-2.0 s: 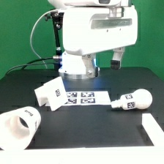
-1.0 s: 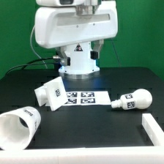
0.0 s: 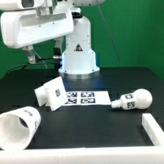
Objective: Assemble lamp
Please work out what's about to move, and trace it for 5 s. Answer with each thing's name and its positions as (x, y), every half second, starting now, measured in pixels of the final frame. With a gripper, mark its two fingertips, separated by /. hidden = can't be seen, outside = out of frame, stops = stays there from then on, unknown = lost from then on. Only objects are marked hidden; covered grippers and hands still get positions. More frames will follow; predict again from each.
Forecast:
white lamp base: (52, 94) (52, 94) (52, 94) (52, 94) (52, 94) (52, 94) (52, 94) (52, 94) (51, 94) (52, 88) (60, 96)
gripper: (36, 62)/(55, 55) (37, 63)/(56, 56) (32, 71)/(46, 63) (32, 73)/(45, 65) (34, 82)/(47, 72) (35, 91)/(47, 80) (39, 99)/(51, 87) (40, 99)/(50, 89) (43, 96)/(47, 91) (42, 90)/(47, 85) (43, 89)/(45, 84)

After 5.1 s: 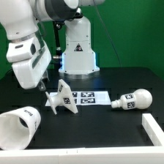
white lamp base: (62, 98) (62, 98) (62, 98) (62, 98) (62, 98) (62, 98) (61, 98) (58, 98) (57, 95) (58, 91) (60, 85)
gripper: (43, 88)/(45, 84) (41, 90)/(45, 81) (45, 89)/(46, 79) (45, 89)/(42, 83) (43, 93)/(38, 86) (53, 96)/(48, 88) (55, 103)/(50, 94) (54, 108)/(50, 99) (53, 107)/(50, 100) (56, 97)/(50, 92) (55, 95)/(46, 92)

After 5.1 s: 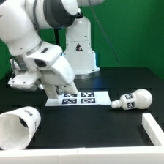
white lamp base: (60, 84) (62, 86) (64, 89) (63, 93) (64, 96) stops
gripper: (57, 94)/(46, 93) (68, 96)/(54, 98) (62, 98)/(48, 99) (62, 105)/(49, 105) (63, 105)/(45, 104) (62, 105)/(43, 104) (58, 100)/(40, 97) (50, 91)/(37, 84) (39, 87)/(44, 76) (39, 90)/(53, 79) (28, 83)/(52, 76)

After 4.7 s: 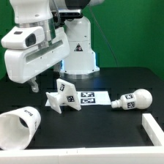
white lamp shade: (18, 128) (18, 128) (18, 128) (18, 128) (18, 128) (18, 128) (18, 128) (18, 128) (18, 128) (18, 128) (16, 130)
gripper: (38, 90)/(55, 79) (30, 83)/(55, 77) (33, 83)/(58, 79) (36, 83)/(54, 83) (40, 82)/(57, 83) (37, 84)/(50, 84) (43, 88)/(54, 90) (46, 90)/(59, 92) (48, 94)/(60, 95) (47, 96)/(59, 97) (49, 98)/(61, 102)

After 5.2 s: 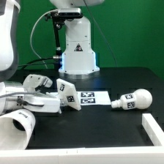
white lamp base: (64, 96) (64, 96) (70, 88) (75, 80) (80, 80) (84, 85) (96, 92) (109, 99) (116, 105) (121, 111) (126, 118)
gripper: (50, 100)/(62, 103) (52, 100)/(62, 103) (55, 88)/(66, 89) (55, 87)/(67, 87) (70, 77)/(89, 72) (67, 79)/(87, 75) (78, 86)/(103, 84) (87, 88)/(112, 86) (108, 96)/(132, 94) (109, 103)/(133, 101) (111, 109)/(135, 107)

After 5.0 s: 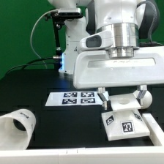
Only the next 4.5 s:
white lamp base: (126, 118) (135, 131) (136, 137) (135, 137) (134, 137) stops
gripper: (111, 109)/(135, 107) (120, 122)/(145, 120) (121, 128)/(146, 126) (118, 128)/(150, 127) (110, 116)/(143, 115) (118, 101)/(152, 98) (123, 97)/(155, 94) (138, 82)/(163, 80) (140, 81)/(156, 80) (143, 79)/(152, 79)

